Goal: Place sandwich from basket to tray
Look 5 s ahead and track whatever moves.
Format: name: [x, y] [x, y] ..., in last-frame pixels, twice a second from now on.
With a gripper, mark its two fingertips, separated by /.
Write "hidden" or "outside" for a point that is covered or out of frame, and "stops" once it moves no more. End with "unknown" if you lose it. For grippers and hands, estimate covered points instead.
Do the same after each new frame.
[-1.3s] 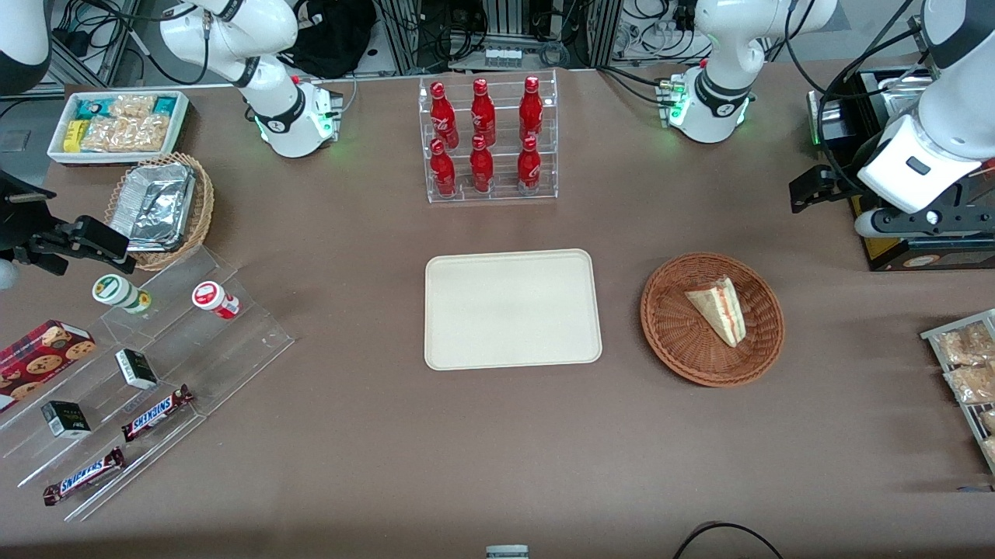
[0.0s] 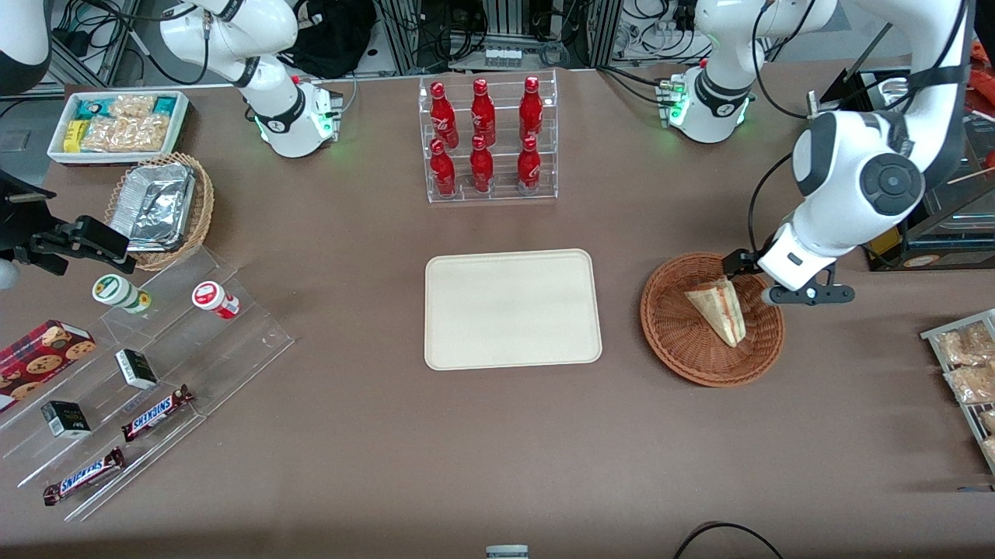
triangular wrapped sandwich: [720, 309] [721, 311] [721, 313] [721, 314] [721, 314] [710, 310] [663, 307] [593, 307] [537, 308] [513, 309] [511, 309]
gripper: [731, 276]/[779, 275] [722, 286]/[766, 279] [714, 294]/[750, 276] [705, 302]/[735, 279] [708, 301]/[724, 289] [719, 289]/[725, 286] [665, 283]/[672, 282] [588, 285]/[595, 284] [528, 283]/[534, 282] [508, 285]/[514, 284] [502, 290]/[517, 287]

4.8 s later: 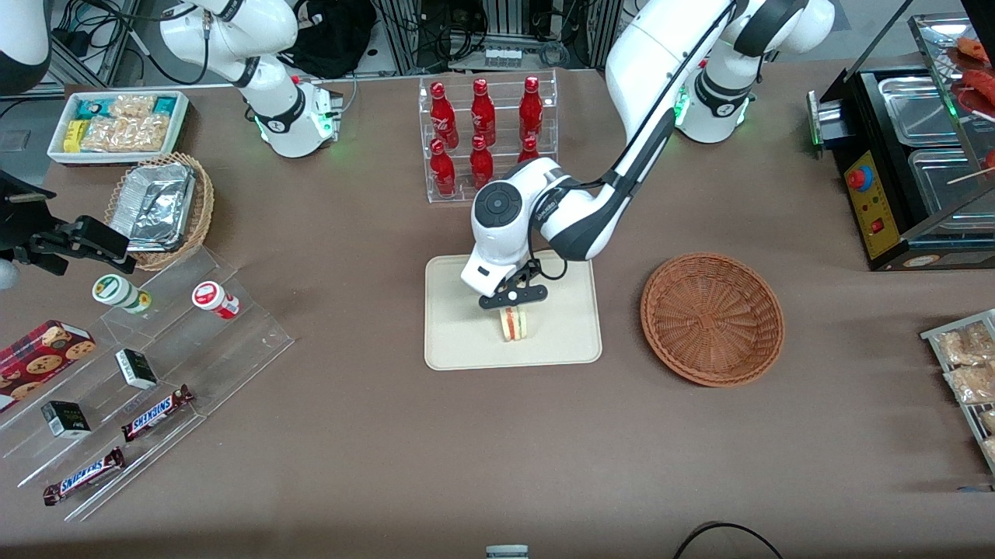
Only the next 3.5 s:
gripper: [506, 288]/[513, 287] [487, 293]/[523, 286] [519, 287]/[563, 273] [584, 307]/[629, 290] [651, 299]/[700, 287] [724, 262]/[776, 257] [780, 220]/[836, 221] [815, 200]/[877, 200]

